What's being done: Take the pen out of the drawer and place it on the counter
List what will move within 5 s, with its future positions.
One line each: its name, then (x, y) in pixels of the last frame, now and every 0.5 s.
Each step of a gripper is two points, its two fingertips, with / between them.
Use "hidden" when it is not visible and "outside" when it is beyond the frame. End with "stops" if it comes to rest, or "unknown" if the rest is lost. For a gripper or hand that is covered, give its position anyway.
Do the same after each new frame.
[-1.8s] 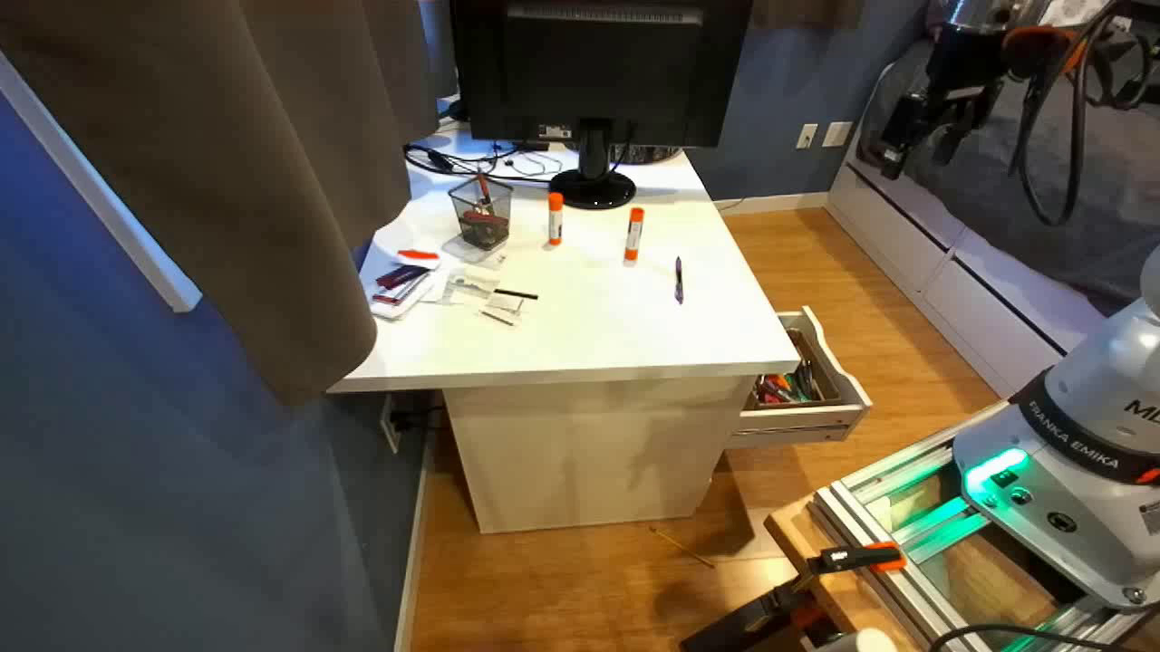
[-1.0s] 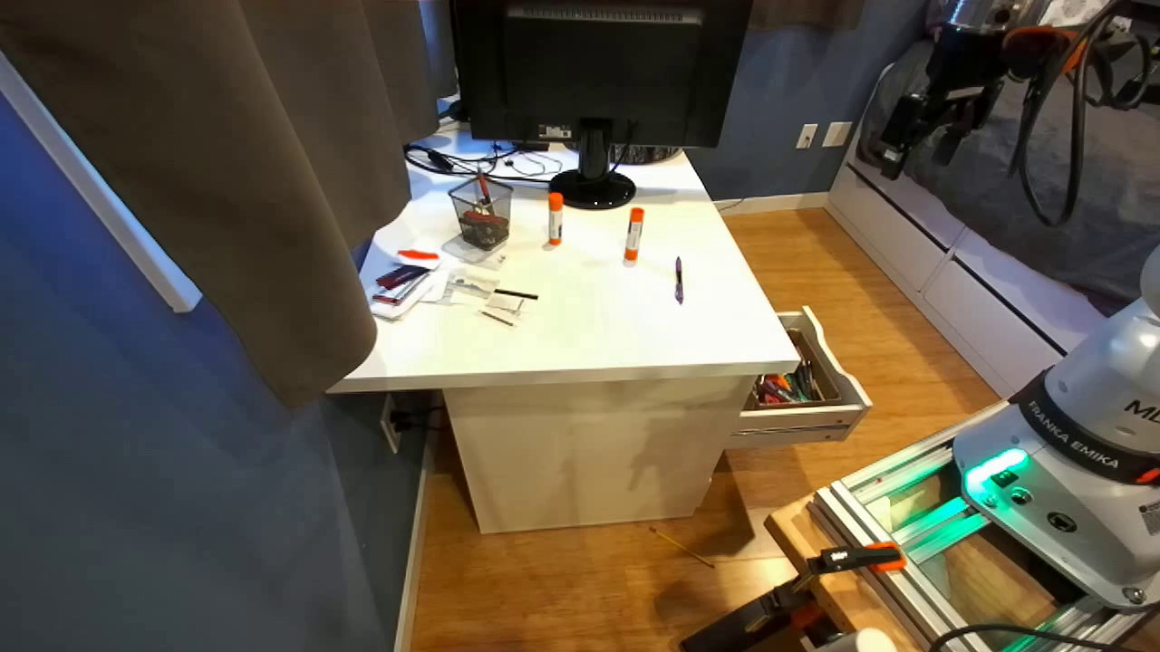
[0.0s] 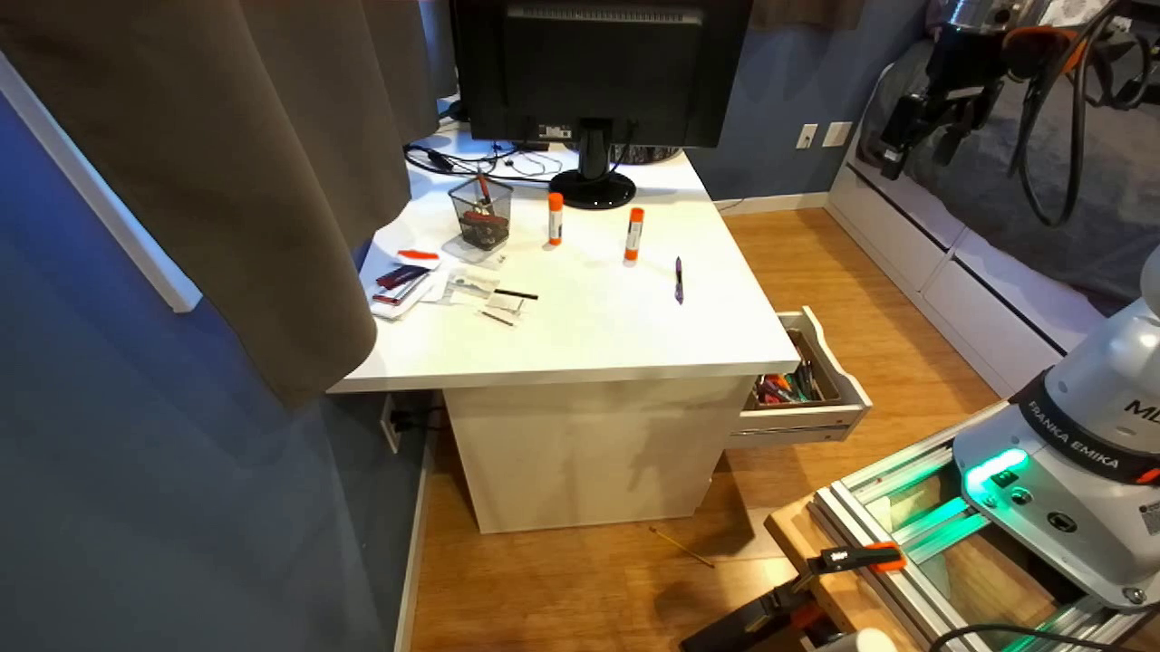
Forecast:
gripper: (938, 161)/(891, 174) (921, 164)/(875, 172) (901, 214)/(855, 219) (869, 270)/(827, 277) (859, 283)/(818, 291) (859, 286)/(818, 294) (867, 333)/(827, 343) (843, 354)/(806, 364) (829, 357)/(794, 366) (819, 363)/(785, 372) (804, 370)/(778, 377)

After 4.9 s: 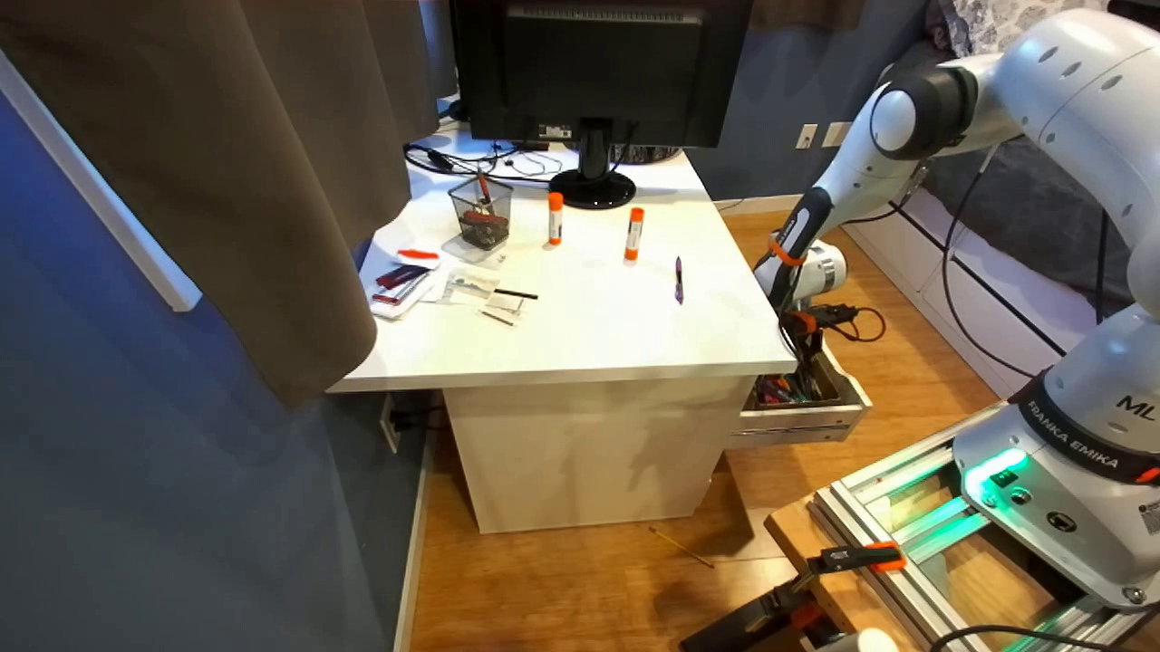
thin black pen: (803, 382) (803, 382) (803, 382) (803, 382) (803, 382) (802, 378) (802, 371) (803, 357) (801, 322) (802, 297) (798, 291)
gripper: (808, 369)/(779, 376) (794, 378)/(778, 382) (789, 382)/(776, 386) (783, 384)/(778, 386) (781, 386)/(778, 386) (791, 381)/(788, 382) (809, 374)/(806, 375) (812, 357)/(810, 358) (806, 323)/(803, 324) (809, 303)/(806, 304) (803, 303)/(800, 304)

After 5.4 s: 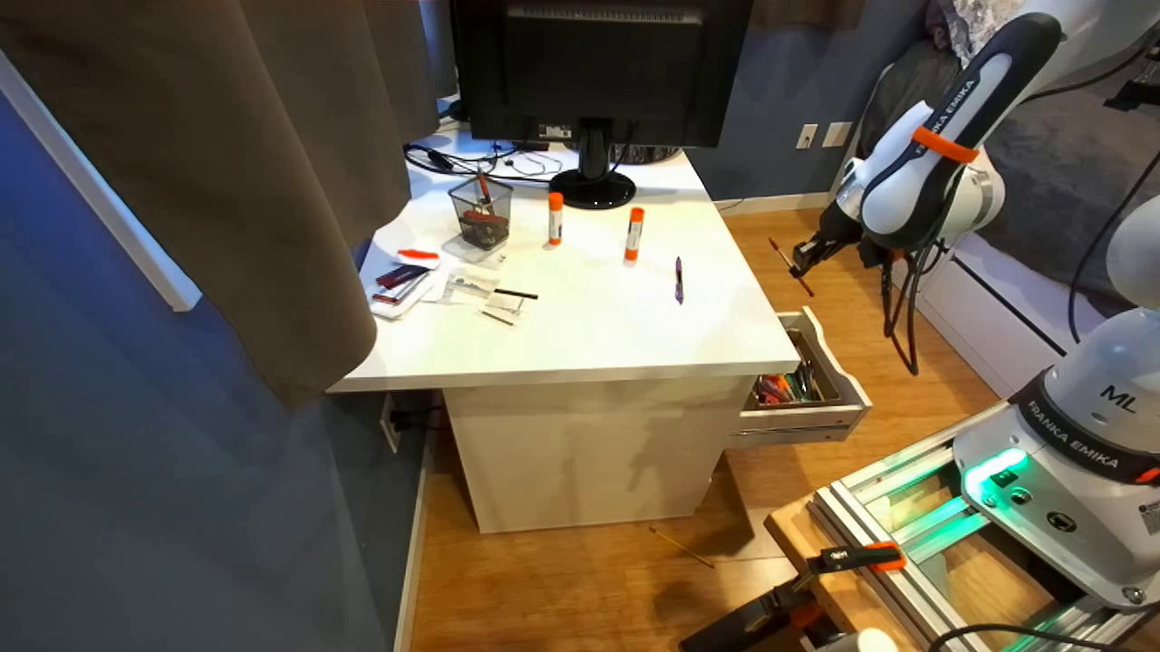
thin black pen: (792, 268) (763, 252) (722, 261) (715, 252) (727, 254) (731, 261) (725, 262) (715, 261) (707, 264) (704, 274) (701, 281)
gripper: (796, 273)/(793, 274) (782, 239)/(779, 240) (723, 268)/(719, 268) (717, 256)/(713, 255) (730, 260)/(726, 259) (733, 268)/(729, 267) (733, 275)/(729, 274) (722, 271)/(718, 269) (710, 274)/(706, 272) (707, 279)/(703, 278) (709, 287)/(695, 284)

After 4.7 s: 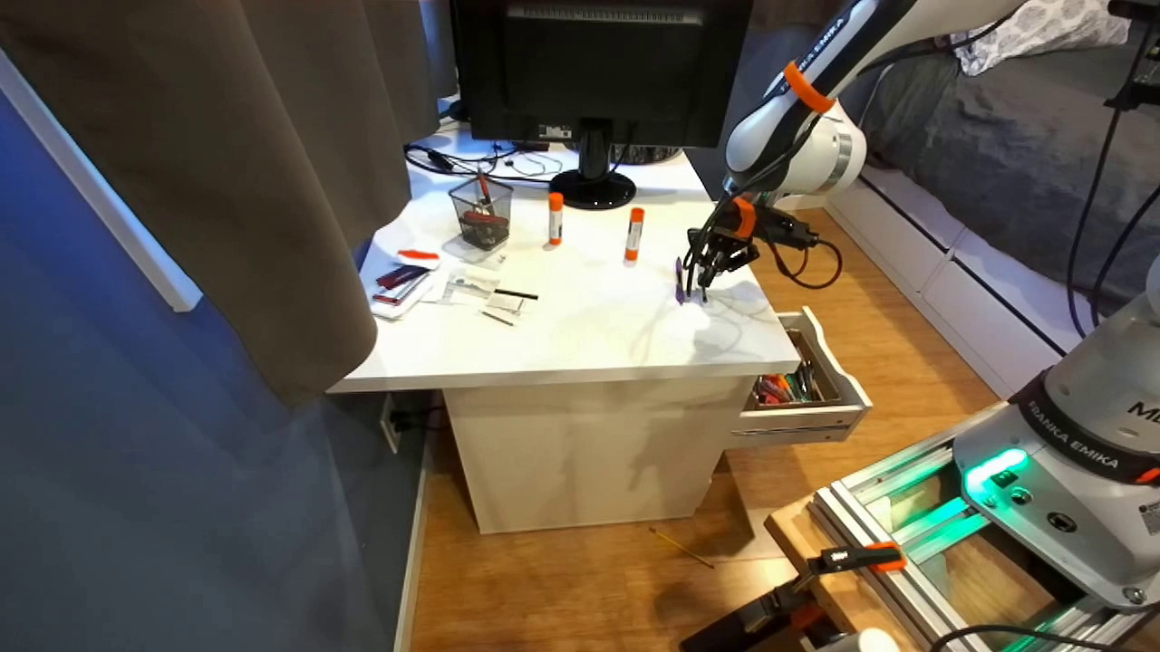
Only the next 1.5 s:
gripper: (705, 283)/(701, 282) (713, 284)/(691, 280) (731, 262)/(687, 258) (767, 245)/(719, 248)

